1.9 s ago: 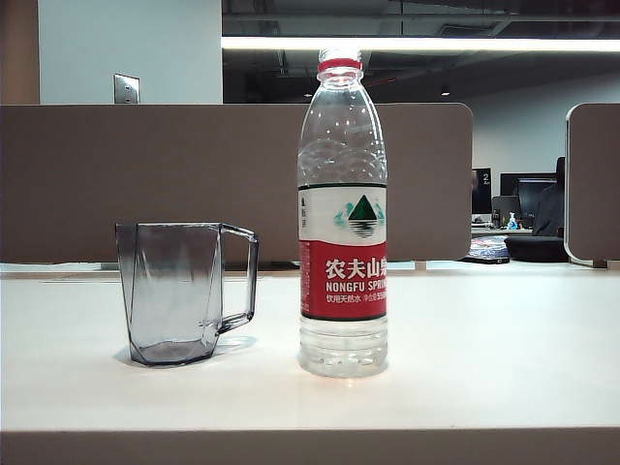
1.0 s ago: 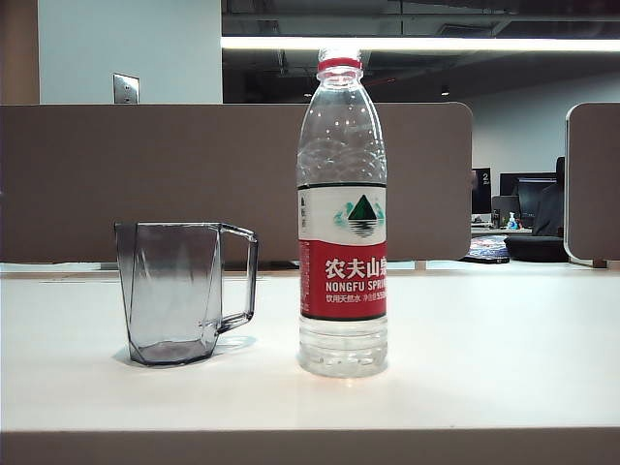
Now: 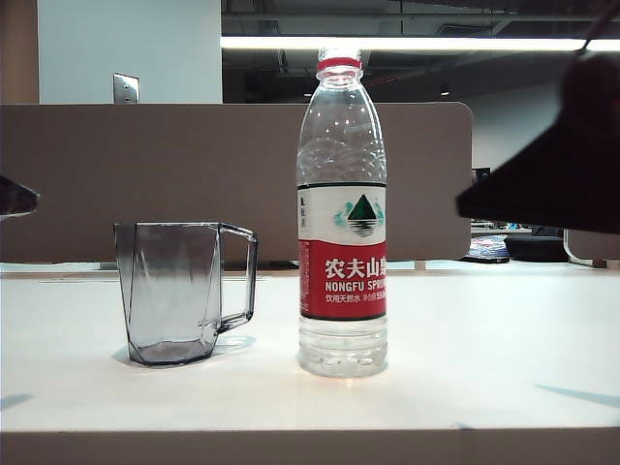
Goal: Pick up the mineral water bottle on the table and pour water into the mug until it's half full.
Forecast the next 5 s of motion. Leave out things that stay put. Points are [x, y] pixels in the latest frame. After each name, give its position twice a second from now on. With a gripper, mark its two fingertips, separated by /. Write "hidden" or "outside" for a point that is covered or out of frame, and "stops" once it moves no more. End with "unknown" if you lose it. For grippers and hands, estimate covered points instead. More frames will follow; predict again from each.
clear water bottle with red label: [342, 215] [342, 215] [342, 215] [343, 213] [346, 212] [350, 211] [357, 210] [347, 198] [340, 189] [328, 187] [304, 211]
robot's left gripper: [29, 201]/[29, 201] [35, 199]/[35, 199] [35, 199]/[35, 199] [35, 199]/[35, 199] [32, 199]/[32, 199] [23, 189]/[23, 189] [23, 189]/[23, 189] [23, 189]/[23, 189] [12, 181]/[12, 181] stops
robot's right gripper: [474, 192]/[552, 204] [336, 255]/[408, 256] [302, 250]/[372, 252] [286, 246]/[355, 248] [295, 219]/[351, 221] [307, 219]/[348, 216] [313, 219]/[349, 213] [321, 212]/[354, 197] [323, 216]/[344, 191] [322, 220]/[335, 190] [295, 246]/[301, 211]

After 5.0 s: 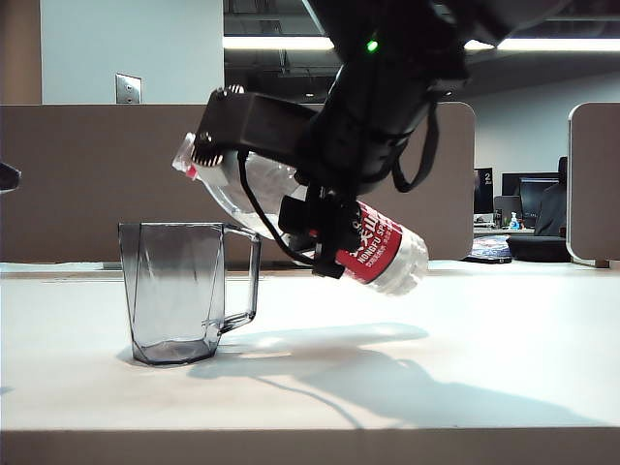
clear water bottle with red label: [303, 212] [311, 201] [316, 193] [318, 190] [319, 187] stops
robot's right gripper: [296, 247]/[301, 212] [310, 234]/[309, 198] [319, 223]/[311, 187] [320, 215]/[310, 179] [322, 215]/[310, 179] [327, 213]/[315, 178] stops

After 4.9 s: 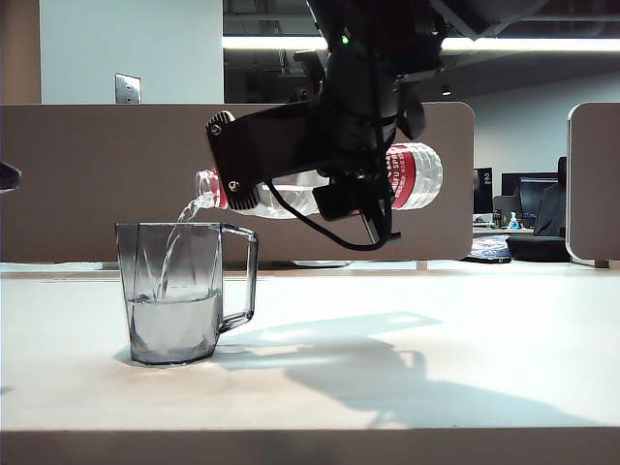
clear water bottle with red label: [321, 183] [321, 182] [337, 199] [343, 210] [335, 214] [343, 212] [338, 213] [332, 213] stops
robot's left gripper: [11, 178]/[11, 178] [11, 178]/[11, 178] [11, 178]/[11, 178] [11, 178]/[11, 178] [11, 178]/[11, 178] [11, 178]/[11, 178] [11, 178]/[11, 178] [1, 179]/[1, 179] outside outside outside
robot's right gripper: [327, 211]/[314, 176] [326, 210]/[314, 175] [336, 237]/[334, 196] [330, 240]/[351, 206] [316, 236]/[342, 223] [307, 221]/[337, 219] [300, 219]/[350, 220] [289, 205]/[370, 206] [299, 182]/[390, 182] [361, 106]/[458, 124] outside

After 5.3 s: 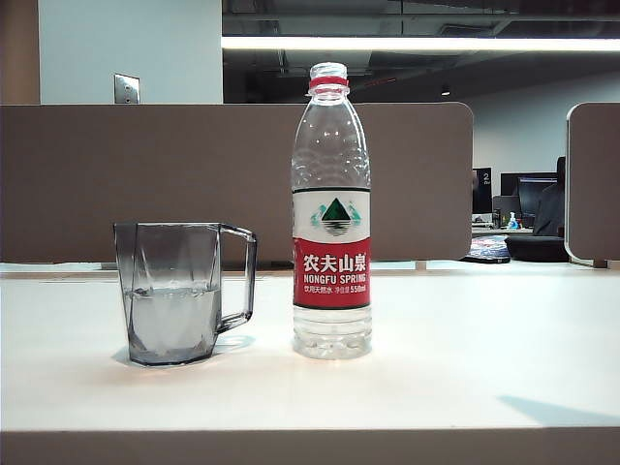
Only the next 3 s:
robot's right gripper: outside outside [606, 85]/[608, 86] outside outside outside outside

